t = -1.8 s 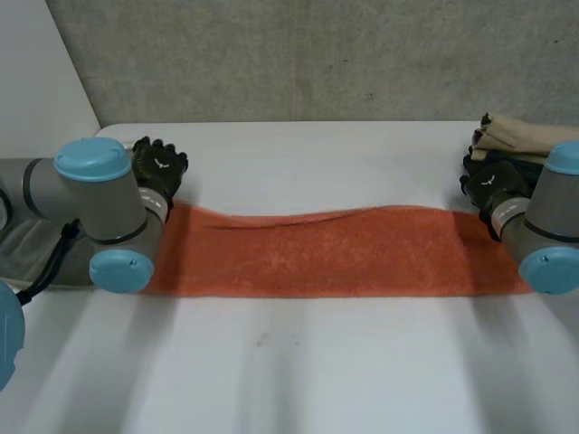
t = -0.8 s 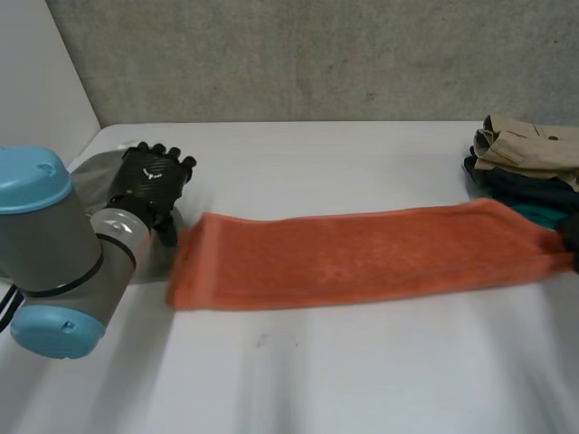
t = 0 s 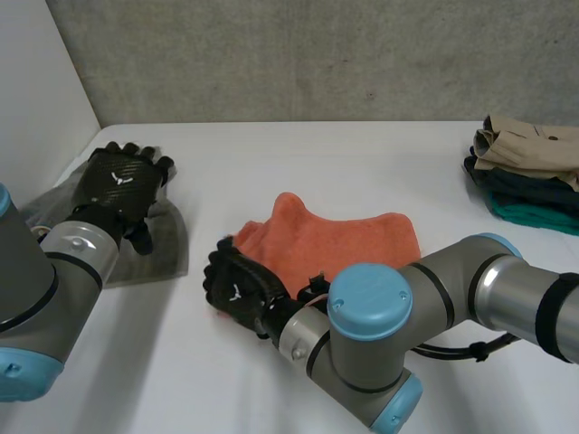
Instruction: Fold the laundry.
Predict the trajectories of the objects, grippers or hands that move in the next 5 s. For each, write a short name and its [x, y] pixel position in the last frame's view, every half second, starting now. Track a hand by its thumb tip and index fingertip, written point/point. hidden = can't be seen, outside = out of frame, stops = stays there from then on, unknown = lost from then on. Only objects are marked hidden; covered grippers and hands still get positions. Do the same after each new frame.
orange towel: [320, 266] [320, 266] [320, 266] [316, 271] [313, 276] [311, 279] [310, 279] [302, 275] [309, 259] [423, 198] [537, 137]
left robot hand: [145, 250]/[169, 163] [243, 250]/[280, 164] [235, 278]/[256, 210] [248, 256]/[270, 178] [260, 234]/[284, 146] [275, 227]/[307, 137] [291, 231]/[337, 143] [304, 242]/[363, 155] [310, 245]/[376, 159] [305, 228]/[368, 137] [299, 211]/[360, 116]
right robot hand: [237, 271]/[223, 242] [411, 312]/[372, 237] [411, 311]/[383, 250] [388, 288]/[359, 215] [365, 264]/[336, 180] [355, 278]/[321, 192] [355, 315]/[313, 235] [342, 319]/[306, 254] [344, 300]/[317, 251] [462, 231]/[445, 191] [577, 163]/[574, 131]

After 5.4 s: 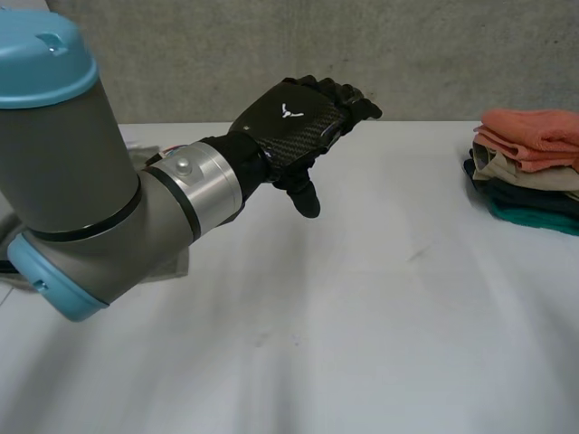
gray towel: [105, 224] [105, 224] [105, 224] [180, 222] [293, 243] [299, 259] [296, 252] [304, 230] [348, 199] [402, 165] [410, 193]
left robot hand: [311, 213]/[378, 114] [242, 123]/[262, 0] [90, 242]/[119, 183] [176, 202]/[193, 169] [255, 208]/[275, 152] [178, 237]/[200, 171] [146, 250]/[163, 211] [126, 210]/[128, 182] [157, 194]/[163, 146] [203, 182]/[216, 107] [218, 230]/[236, 152]
right robot hand: outside outside [440, 250]/[398, 172] [454, 245]/[420, 166] [459, 266]/[428, 184] [406, 335]/[371, 262] [365, 320]/[341, 275] [497, 190]/[475, 164] [496, 116]/[475, 88] [457, 58]/[436, 24] [462, 73]/[443, 36]

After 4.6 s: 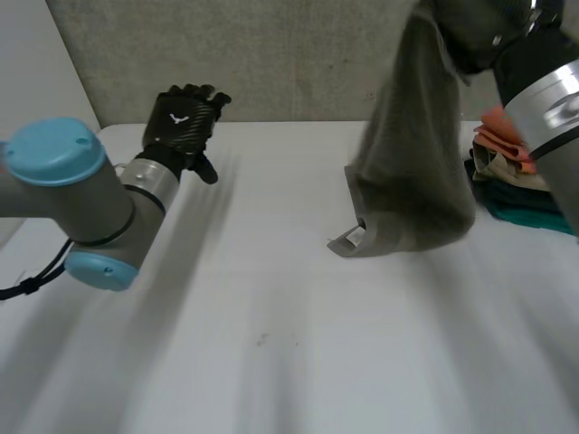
gray towel: [413, 158] [409, 202] [405, 245] [406, 256] [417, 244] [429, 259] [432, 267] [408, 242] [348, 183] [289, 241] [225, 204]
left robot hand: [212, 180]/[227, 99] [219, 242]/[239, 165] [226, 305]/[250, 231] [269, 375]/[292, 317] [253, 272]/[264, 240] [244, 294]/[260, 240] [276, 340]/[296, 287] [257, 293]/[269, 250] [119, 145]/[119, 110] [116, 80]/[117, 56] [90, 40]/[94, 19]
right robot hand: [449, 47]/[429, 11] [465, 79]/[446, 42] [481, 111]/[464, 73] [487, 121]/[469, 81] [523, 97]/[505, 57] [548, 111]/[530, 77] [550, 126]/[530, 91] [559, 110]/[543, 75] [577, 90]/[575, 56] [527, 97]/[510, 47] [410, 218]/[389, 154]

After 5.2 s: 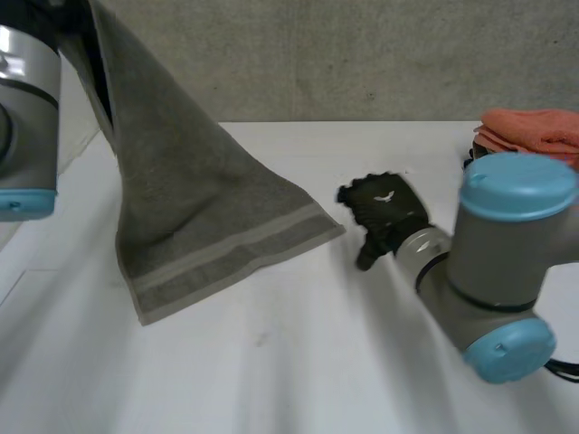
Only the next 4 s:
gray towel: [199, 190] [227, 214] [255, 239] [274, 265] [268, 258] [249, 246] [261, 182] [273, 118] [280, 80]
left robot hand: [80, 24]/[85, 4] [102, 102]/[110, 79] [125, 180]/[134, 155] [149, 252]/[163, 227] [143, 234]/[156, 205] [119, 199]/[129, 172] [116, 150]/[123, 122] [113, 102]/[117, 73] [111, 72]/[113, 43]
right robot hand: [363, 266]/[341, 197] [363, 239]/[342, 186] [363, 212]/[344, 175] [366, 219]/[336, 157] [434, 256]/[416, 201] [448, 203]/[437, 180] [467, 147]/[458, 121] [485, 91]/[479, 62] [497, 57]/[491, 27]

